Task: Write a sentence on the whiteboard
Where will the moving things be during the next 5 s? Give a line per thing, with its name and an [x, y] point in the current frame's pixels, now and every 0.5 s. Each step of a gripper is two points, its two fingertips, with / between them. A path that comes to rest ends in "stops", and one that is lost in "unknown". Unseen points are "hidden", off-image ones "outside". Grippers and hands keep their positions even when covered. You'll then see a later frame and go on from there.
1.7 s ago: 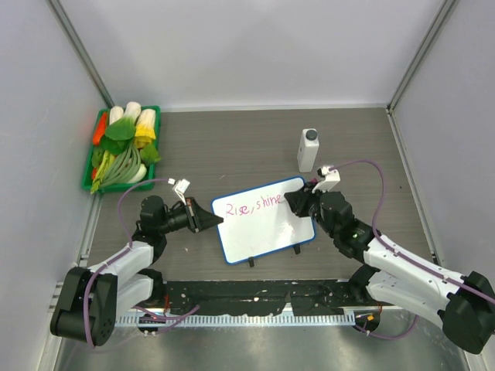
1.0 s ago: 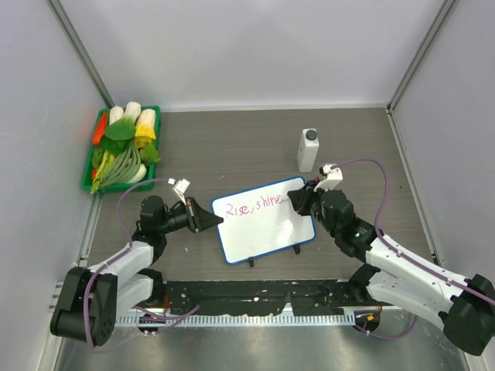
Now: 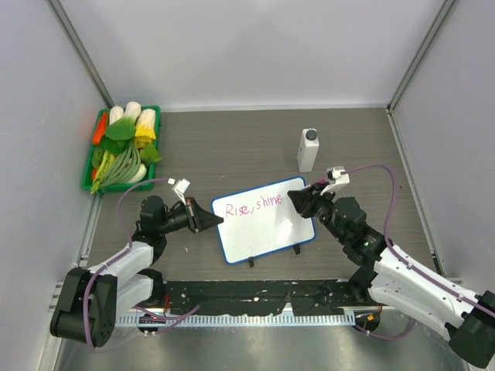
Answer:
blue-framed whiteboard: [264, 220] [261, 216] [259, 211] stops
magenta marker: [304, 189] [295, 195] [286, 199] [276, 203] [262, 204] [248, 205] stops
robot's right gripper: [290, 192]/[292, 192] [280, 200]/[283, 199] [274, 203]/[276, 202] [265, 208]/[268, 207] [249, 210]/[252, 208] [236, 210]/[239, 208] [235, 212]/[238, 210] [237, 214]/[240, 212] [241, 213]/[243, 212] [240, 209]/[242, 208] [240, 209]/[243, 208]

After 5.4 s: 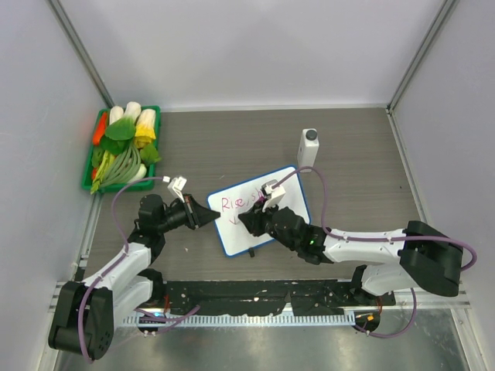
magenta marker: [249, 209] [250, 214] [252, 210] [253, 202] [252, 204] [253, 202] [252, 203] [253, 206] [253, 203] [252, 199] [256, 200]
robot's right gripper: [241, 215]/[244, 213] [241, 221]/[244, 220] [243, 217]/[246, 216] [244, 208]/[246, 207] [244, 209]/[246, 208] [244, 208]/[247, 207] [244, 207]/[247, 206] [244, 212]/[247, 211] [247, 210]/[250, 209] [244, 204]/[246, 203] [250, 200]/[253, 199]

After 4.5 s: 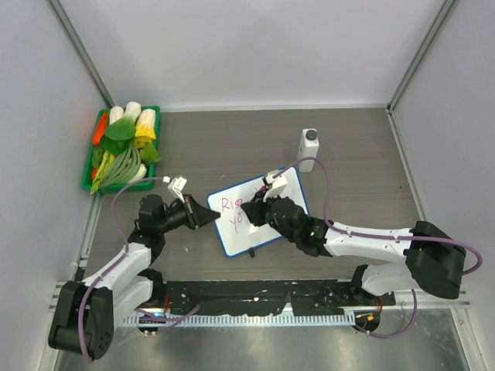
magenta marker: [252, 199] [256, 200] [259, 201] [259, 200] [259, 201] [261, 204] [261, 199] [261, 199] [263, 201] [265, 197] [264, 197]
robot's right gripper: [244, 204]/[246, 203] [250, 202]/[253, 201] [250, 207]/[252, 206] [249, 205]/[252, 204] [249, 206]/[252, 205] [251, 210]/[254, 209] [252, 205]/[255, 204] [253, 203]/[256, 202] [255, 208]/[258, 207] [255, 204]/[258, 203] [254, 200]/[257, 200]

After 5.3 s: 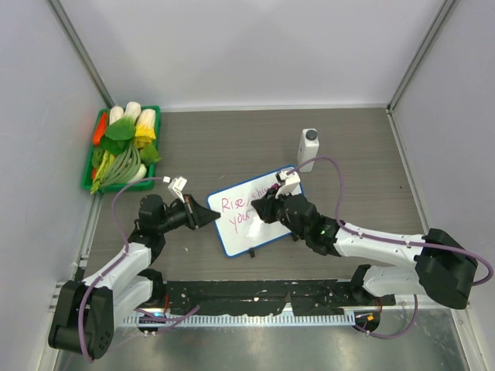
magenta marker: [263, 196] [264, 199] [265, 203] [265, 197] [266, 195] [267, 195] [269, 194] [280, 185] [285, 190] [281, 194] [277, 194]
robot's right gripper: [254, 202]/[257, 201] [255, 205]/[258, 204] [257, 209]/[260, 208] [256, 202]/[259, 201] [257, 200]/[260, 199] [257, 200]/[260, 200] [259, 201]/[261, 200] [270, 189]/[272, 188] [273, 197]/[275, 196] [271, 201]/[273, 200] [266, 197]/[269, 196]

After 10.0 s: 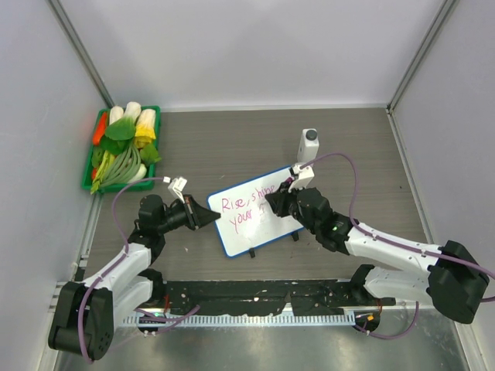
magenta marker: [277, 189] [276, 189] [280, 188] [281, 190] [279, 192] [279, 195] [279, 192] [279, 192] [281, 196] [280, 200] [278, 200]
robot's right gripper: [267, 196]/[270, 195] [267, 195]/[270, 195] [271, 193]/[274, 193] [272, 197]/[275, 196] [270, 198]/[273, 197] [272, 202]/[274, 202] [271, 197]/[274, 196] [272, 198]/[275, 197] [274, 202]/[277, 202] [272, 207]/[275, 206] [269, 207]/[272, 206]

